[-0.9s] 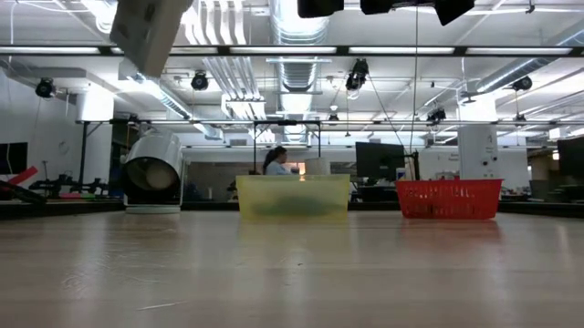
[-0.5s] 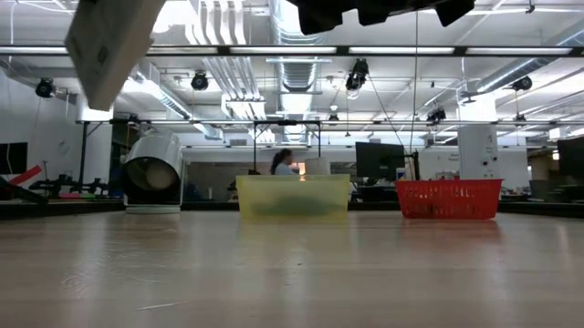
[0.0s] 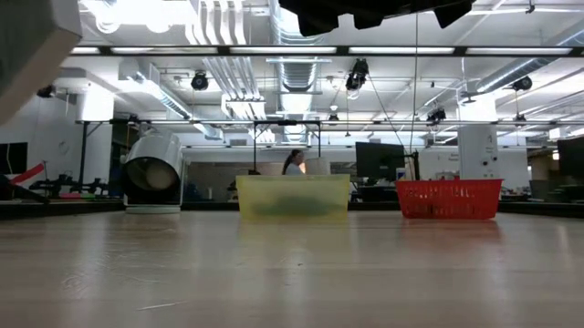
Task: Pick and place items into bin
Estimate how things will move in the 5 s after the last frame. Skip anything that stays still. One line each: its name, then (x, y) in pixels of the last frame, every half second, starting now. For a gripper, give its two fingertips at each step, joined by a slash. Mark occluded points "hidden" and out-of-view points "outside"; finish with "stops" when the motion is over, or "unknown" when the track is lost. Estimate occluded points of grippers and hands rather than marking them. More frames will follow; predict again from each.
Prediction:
robot's left gripper: outside outside outside outside outside outside outside outside (196, 41)/(191, 40) (161, 69)/(159, 68) (144, 69)/(144, 69)
robot's right gripper: outside outside/(280, 6) outside/(280, 5) outside/(280, 4) outside/(279, 1) outside/(280, 1) (280, 58)/(277, 60) (290, 90)/(290, 90) (310, 121)/(308, 120) (315, 131)/(314, 131) (334, 140)/(334, 140)

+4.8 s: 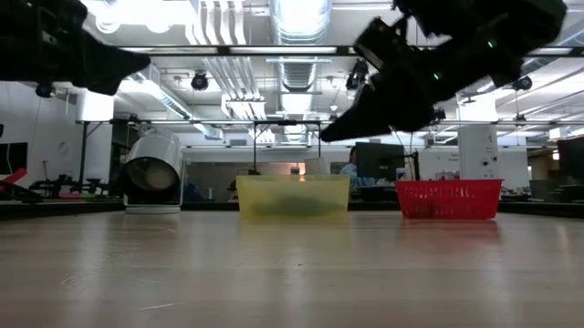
robot's left gripper: (149, 66)/(149, 65) (142, 77)/(142, 77) (141, 82)/(141, 82) (136, 83)/(136, 83) stops
robot's right gripper: (316, 136)/(317, 136) (377, 110)/(376, 111) (443, 88)/(440, 90) (461, 81)/(458, 82) (459, 89)/(457, 91) stops

